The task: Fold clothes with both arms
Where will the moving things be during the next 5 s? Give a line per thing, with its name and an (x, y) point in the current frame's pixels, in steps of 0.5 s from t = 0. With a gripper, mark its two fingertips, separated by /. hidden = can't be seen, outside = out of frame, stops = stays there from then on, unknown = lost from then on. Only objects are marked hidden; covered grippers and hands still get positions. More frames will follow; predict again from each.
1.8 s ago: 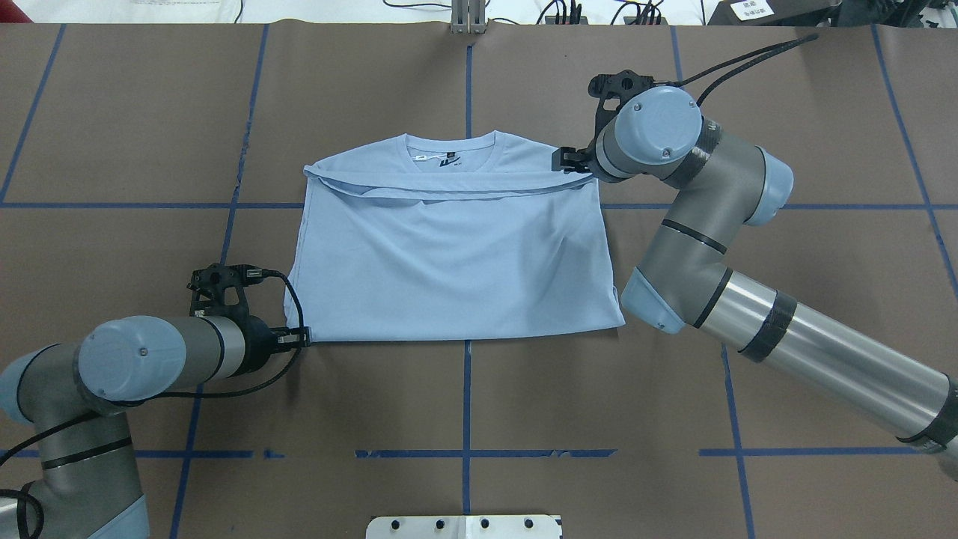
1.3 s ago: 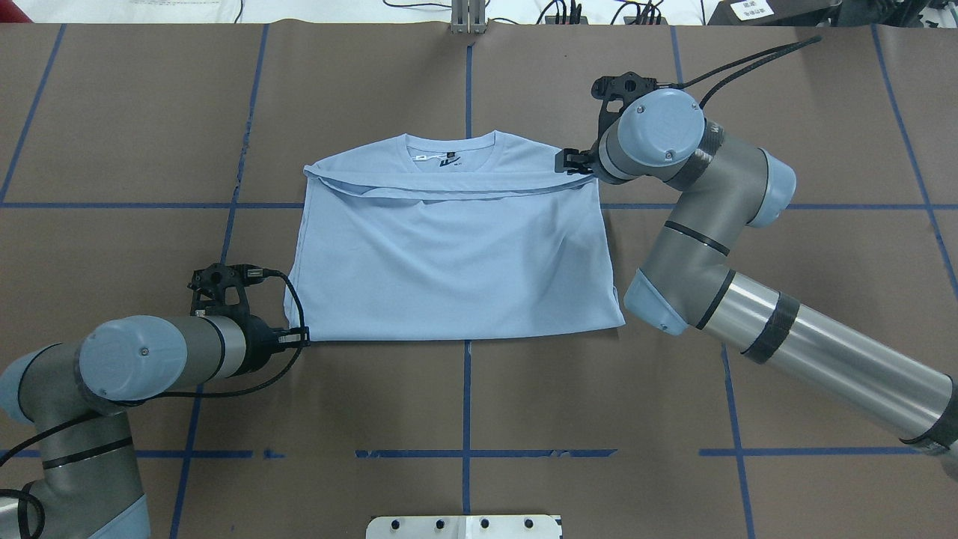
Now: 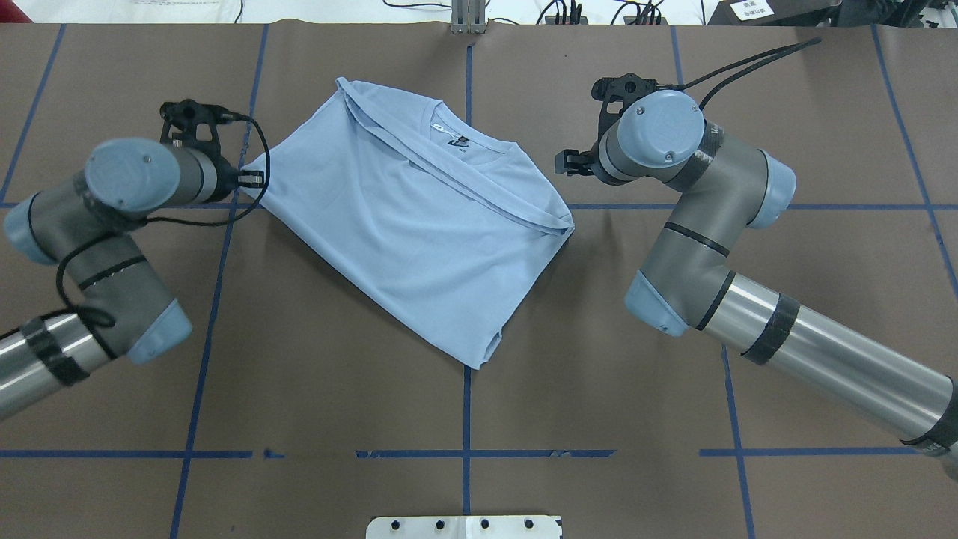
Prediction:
light blue T-shirt: (413, 211) (399, 192) (389, 180) (389, 180) (389, 180) (389, 180) (391, 180) (392, 181) (421, 211) (471, 270) (488, 292)
robot's left gripper: (246, 180)/(246, 180) (243, 104)/(243, 104) (231, 94)/(258, 98) (217, 98)/(266, 106) stops
robot's right gripper: (571, 171)/(623, 173) (569, 171)/(621, 173) (538, 178)/(590, 184) (496, 188)/(542, 198) (507, 205)/(537, 211) (505, 212)/(531, 218) (505, 216)/(523, 219) (512, 214)/(513, 215) (542, 253)/(544, 253) (577, 348)/(579, 349) (588, 391)/(591, 392)

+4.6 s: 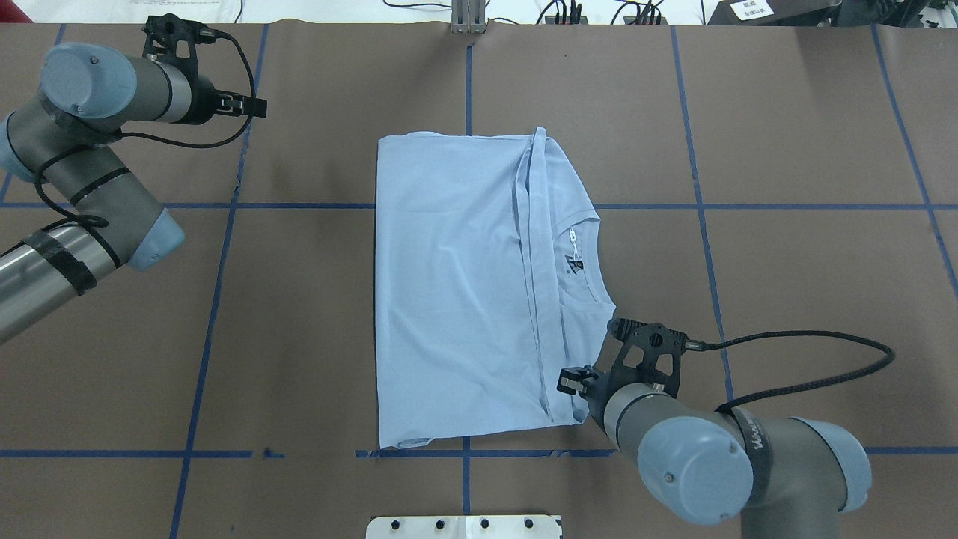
light blue T-shirt: (486, 289) (488, 293) (490, 296) (491, 299) (491, 299) (491, 299) (494, 299) (497, 301) (500, 305) stops
robot's right gripper: (585, 369)/(587, 370) (578, 390)/(596, 393) (549, 424)/(608, 414) (552, 438)/(595, 424) (562, 439)/(578, 433) (563, 436)/(568, 434) (574, 421)/(576, 421) (611, 430)/(612, 430) (610, 453)/(611, 453) (578, 435)/(618, 432) (559, 392)/(616, 377)

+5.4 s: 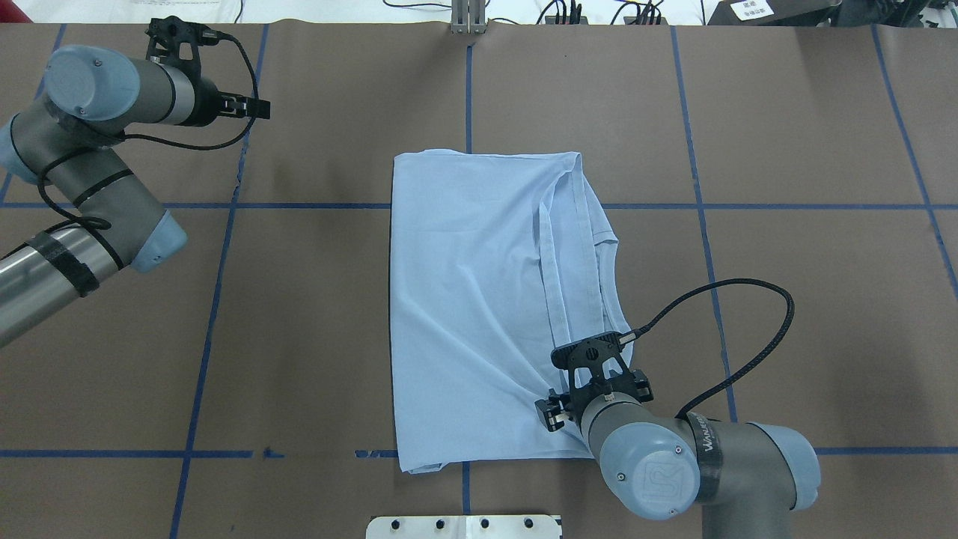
robot's right gripper: (554, 394)/(609, 377) (563, 401)/(618, 382) (571, 400)/(626, 380) (593, 400)/(649, 378) (601, 399)/(657, 378) (549, 391)/(606, 373) (567, 384)/(587, 378) (573, 384)/(587, 379) (580, 379)/(580, 379) (618, 381)/(618, 381) (607, 383)/(624, 381)

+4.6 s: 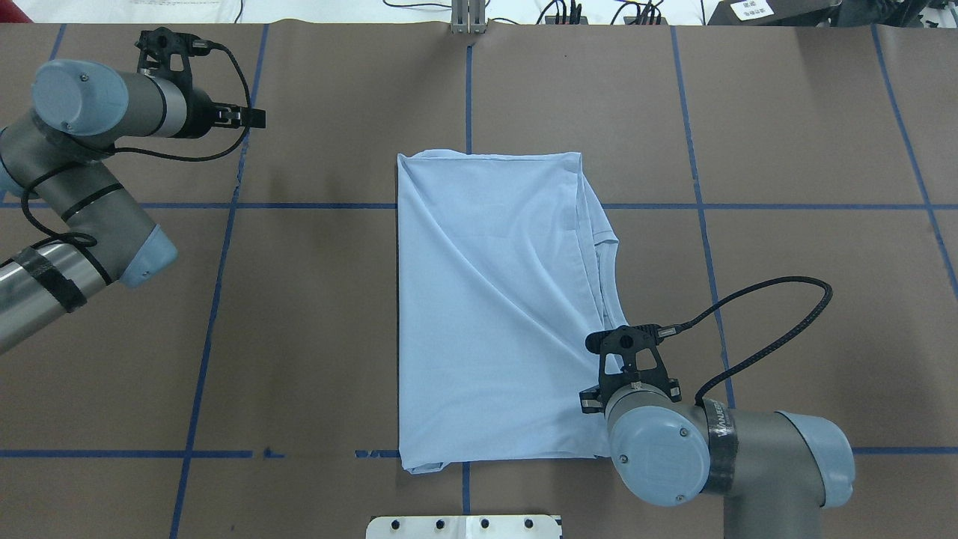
robot's left gripper: (215, 114)/(264, 119) (216, 113)/(265, 118) (239, 160)/(286, 157) (284, 289)/(329, 277) (343, 395)/(388, 376) (387, 440)/(422, 424) (391, 455)/(426, 441) (397, 457)/(428, 445) (403, 457)/(430, 446) (408, 456)/(427, 448) (421, 451)/(422, 451)
robot's right gripper: (621, 384)/(622, 383) (586, 373)/(621, 370) (561, 361)/(617, 361) (577, 345)/(630, 356) (580, 338)/(631, 351) (581, 338)/(632, 352) (582, 338)/(633, 352) (582, 338)/(633, 352) (582, 338)/(633, 352) (585, 340)/(635, 356) (583, 344)/(621, 360)

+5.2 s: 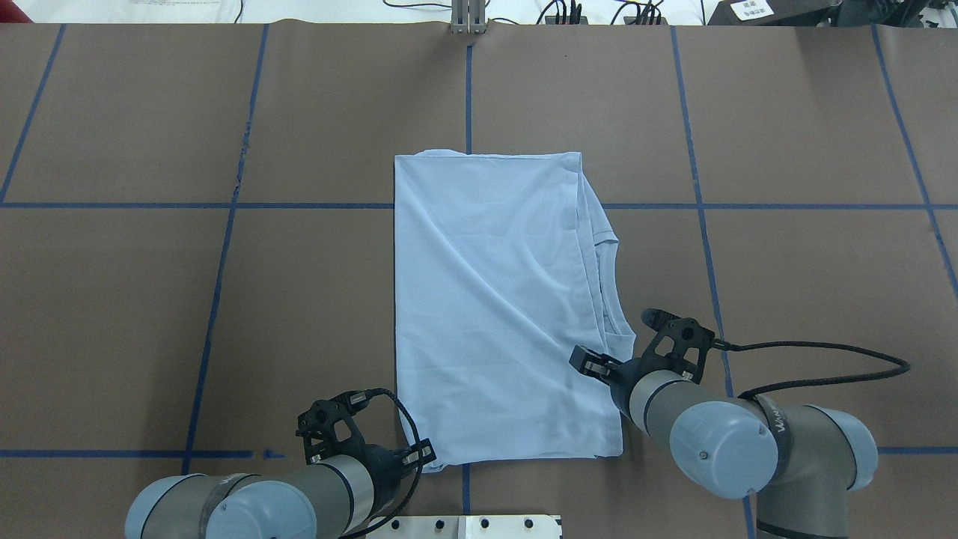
light blue T-shirt: (506, 310) (506, 310) (506, 310) (505, 310) (504, 310) (499, 321) (487, 346) (478, 341) (474, 311) (474, 289) (476, 282)
robot's left gripper: (422, 451)/(423, 451) (422, 451)/(423, 451) (422, 451)/(423, 451) (422, 452)/(423, 451) (423, 452)/(424, 452) (422, 453)/(423, 453) (391, 474)/(393, 474) (378, 417)/(379, 417) (379, 316)/(380, 316) (377, 247)/(378, 247) (374, 219)/(375, 218)
robot's right gripper: (582, 353)/(624, 369) (587, 373)/(629, 389) (588, 386)/(627, 400) (590, 390)/(618, 401) (597, 395)/(599, 396) (587, 391)/(590, 392) (594, 404)/(597, 405) (551, 374)/(554, 375) (528, 302)/(531, 303) (538, 264)/(541, 265) (545, 248)/(547, 250)

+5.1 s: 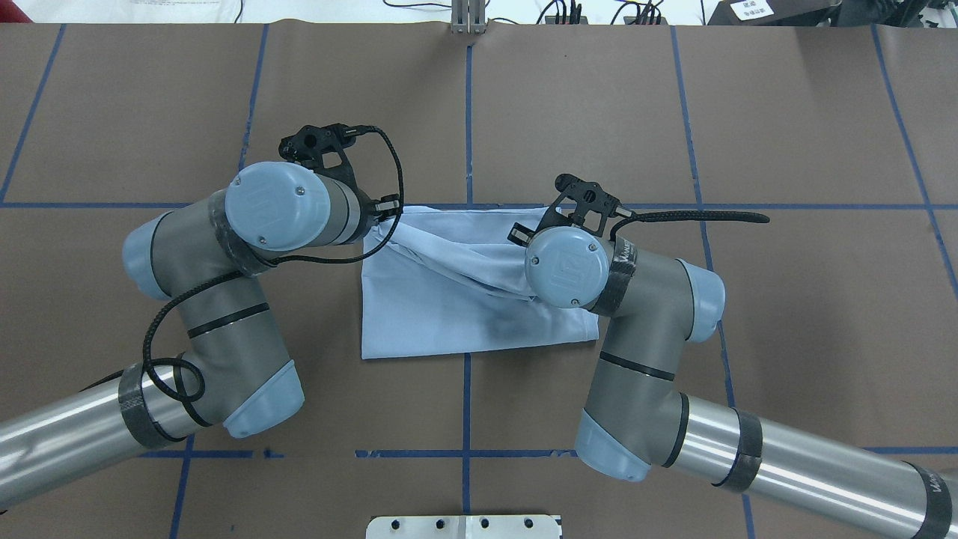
light blue T-shirt: (476, 281) (478, 278) (484, 273) (484, 273) (484, 273) (484, 273) (488, 265) (494, 253) (500, 243) stops
robot's left gripper: (374, 218)/(375, 218) (376, 220)/(377, 219) (374, 216)/(379, 216) (335, 211)/(376, 207) (323, 211)/(377, 206) (323, 210)/(376, 206) (323, 211)/(376, 206) (322, 211)/(376, 206) (323, 211)/(377, 205) (319, 211)/(374, 205) (215, 213)/(282, 214)
robot's right gripper: (546, 248)/(548, 249) (552, 246)/(554, 247) (549, 231)/(565, 237) (488, 240)/(543, 250) (461, 279)/(516, 283) (461, 272)/(515, 272) (511, 214)/(562, 204) (524, 148)/(574, 135) (499, 149)/(550, 139) (525, 144)/(578, 136) (658, 131)/(717, 115)

